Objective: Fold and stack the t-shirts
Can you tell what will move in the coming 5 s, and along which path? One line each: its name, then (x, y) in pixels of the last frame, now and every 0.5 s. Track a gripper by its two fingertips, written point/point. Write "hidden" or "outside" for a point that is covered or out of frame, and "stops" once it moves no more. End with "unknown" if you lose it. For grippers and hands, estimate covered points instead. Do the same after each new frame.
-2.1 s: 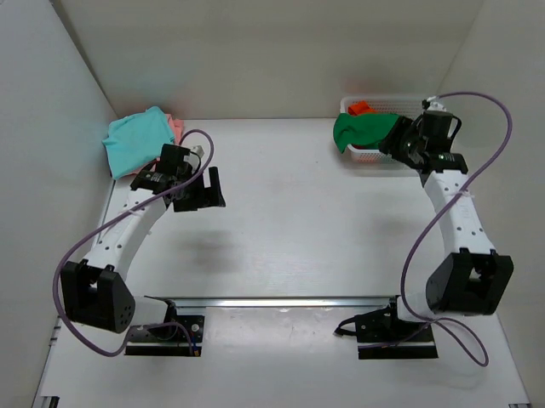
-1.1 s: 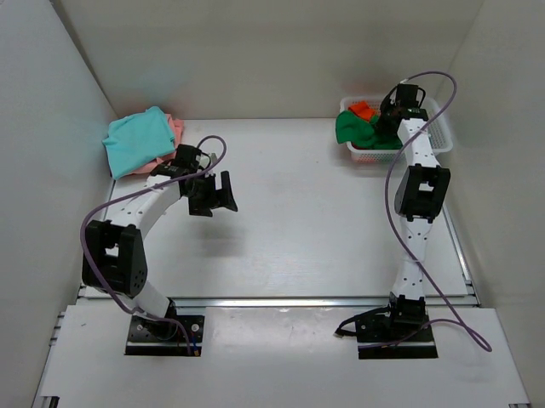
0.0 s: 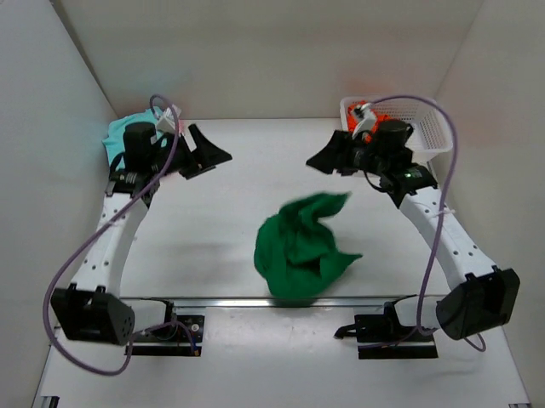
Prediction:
green t-shirt: (301, 247) (299, 257) (299, 257) (299, 257) (304, 224) (260, 218) (217, 215) (220, 218) (221, 217) (229, 213) (250, 211)
robot's left gripper: (216, 165)/(231, 157) (252, 237)/(260, 233) (259, 240)/(270, 236) (266, 245)/(275, 241) (271, 206)/(271, 206) (201, 110)/(201, 110) (187, 140)/(187, 140) (175, 199)/(186, 191) (151, 210)/(166, 199) (158, 227)/(173, 217) (176, 270)/(190, 262)
robot's right gripper: (308, 161)/(322, 161) (324, 221)/(331, 220) (322, 249)/(333, 247) (323, 249)/(326, 248) (331, 208)/(333, 208) (348, 177)/(350, 177) (333, 211)/(347, 212) (288, 250)/(300, 244) (271, 274)/(279, 268) (322, 236)/(324, 236) (336, 247)/(339, 246)

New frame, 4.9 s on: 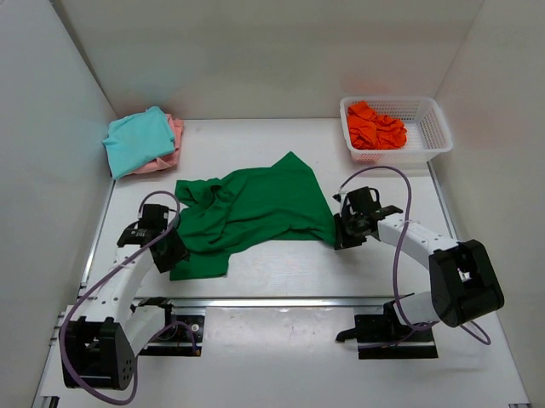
green t-shirt: (250, 211) (250, 211) (252, 202) (249, 145) (243, 131) (222, 181) (262, 251) (255, 239) (255, 239) (254, 233) (251, 207)
robot's left gripper: (175, 266)/(187, 258) (175, 280)/(195, 268) (196, 262)/(196, 262) (145, 73)/(145, 73) (113, 53)/(113, 53) (67, 70)/(67, 70) (185, 155)/(185, 155) (182, 142)/(194, 135) (209, 172)/(224, 167) (206, 183)/(222, 178) (211, 157)/(226, 150)
robot's right gripper: (335, 247)/(338, 247) (337, 246)/(339, 246) (342, 242)/(344, 241) (358, 130)/(361, 130) (398, 93)/(401, 92) (421, 124)/(425, 122) (345, 168)/(347, 167) (337, 139)/(346, 139) (314, 171)/(320, 170) (303, 190)/(312, 190) (301, 164)/(310, 164)

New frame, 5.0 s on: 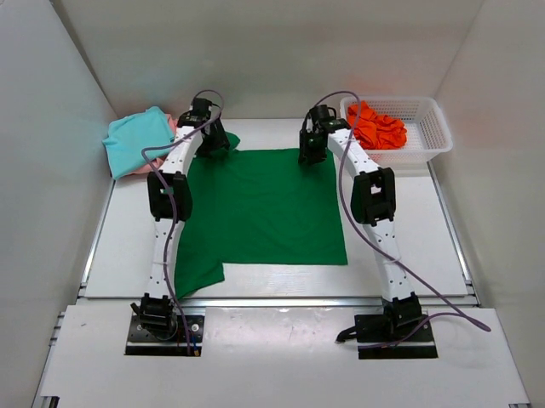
green t-shirt: (251, 207) (253, 204) (253, 204) (253, 204) (253, 204) (253, 204) (253, 204) (253, 203) (255, 195) (255, 185) (255, 181)
robot's left gripper: (211, 157)/(226, 150) (219, 146)/(232, 139) (211, 130)/(211, 130) (177, 236)/(181, 234) (175, 265)/(185, 259) (181, 269)/(182, 269) (187, 265)/(187, 265) (186, 260)/(186, 260) (181, 216)/(181, 216) (175, 192)/(175, 192) (180, 186)/(180, 186)
robot's right gripper: (301, 164)/(310, 164) (313, 157)/(322, 158) (314, 131)/(319, 130) (348, 219)/(352, 219) (346, 220)/(351, 220) (347, 224)/(357, 223) (351, 249)/(362, 250) (349, 254)/(351, 254) (352, 238)/(354, 238) (352, 213)/(354, 214) (348, 199)/(350, 200)

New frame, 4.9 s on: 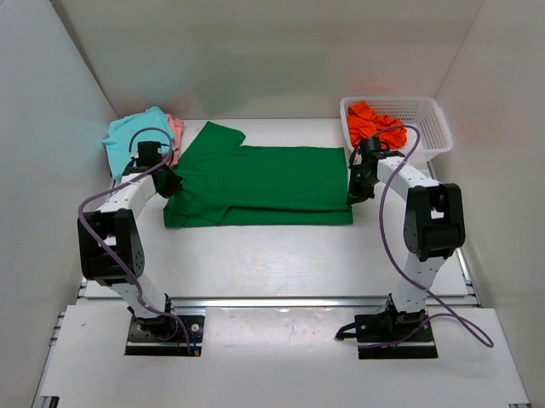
green t-shirt: (255, 181) (255, 180) (255, 179) (255, 179) (255, 179) (255, 179) (255, 179) (253, 177) (252, 176) (252, 176) (258, 199)
robot's left gripper: (180, 188)/(180, 188) (181, 182)/(183, 181) (184, 186)/(189, 181) (188, 213)/(195, 207) (188, 211)/(194, 205) (186, 209)/(193, 203) (187, 211)/(193, 205) (186, 211)/(193, 205) (185, 211)/(192, 205) (186, 214)/(193, 208) (188, 237)/(196, 231)
robot's right gripper: (348, 202)/(350, 203) (348, 195)/(350, 195) (342, 186)/(351, 187) (335, 207)/(339, 207) (330, 198)/(335, 198) (324, 177)/(332, 178) (322, 199)/(326, 199) (315, 194)/(318, 194) (317, 177)/(322, 177) (325, 201)/(330, 201) (334, 227)/(337, 228)

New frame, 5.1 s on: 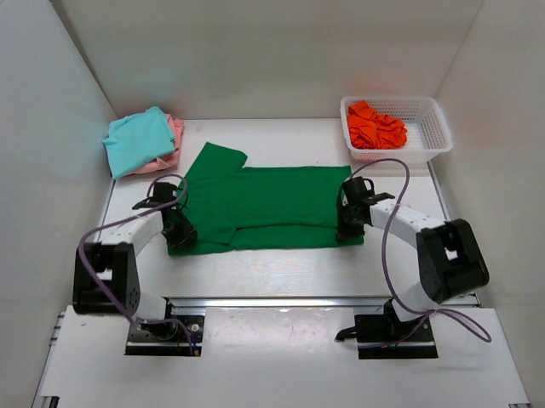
robot's left gripper: (187, 245)/(195, 239) (190, 224)/(199, 217) (193, 221)/(201, 214) (195, 215)/(202, 208) (197, 205)/(204, 198) (196, 205)/(204, 198) (199, 205)/(206, 198) (200, 203)/(207, 196) (200, 203)/(207, 196) (200, 202)/(208, 196) (199, 217)/(208, 211)
robot's right gripper: (337, 238)/(340, 238) (356, 238)/(358, 239) (356, 240)/(358, 241) (351, 224)/(353, 225) (354, 232)/(356, 233) (358, 246)/(360, 247) (360, 235)/(362, 236) (355, 233)/(357, 234) (353, 219)/(355, 220) (348, 207)/(349, 208) (344, 200)/(346, 201)

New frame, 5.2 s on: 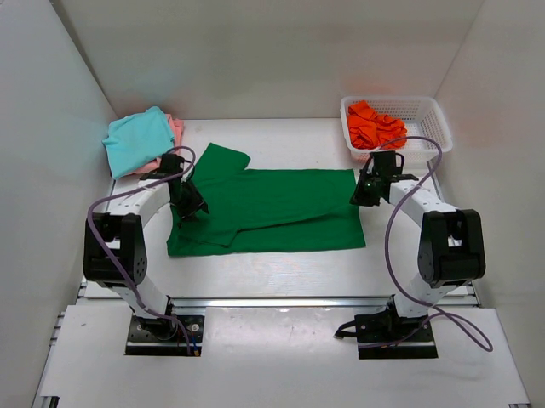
robot's left gripper: (197, 219)/(207, 212) (187, 231)/(198, 223) (181, 231)/(193, 222) (175, 230)/(187, 221) (179, 224)/(189, 217) (190, 217)/(190, 217) (188, 213)/(188, 213) (186, 228)/(186, 228) (183, 236)/(183, 236) (185, 248)/(185, 248) (180, 238)/(180, 238)
robot's right gripper: (351, 201)/(353, 202) (351, 209)/(358, 211) (350, 209)/(360, 212) (354, 210)/(356, 211) (354, 210)/(356, 211) (355, 208)/(357, 209) (359, 215)/(361, 215) (360, 236)/(362, 237) (365, 248)/(367, 248) (369, 256)/(371, 257) (366, 257)/(368, 258)

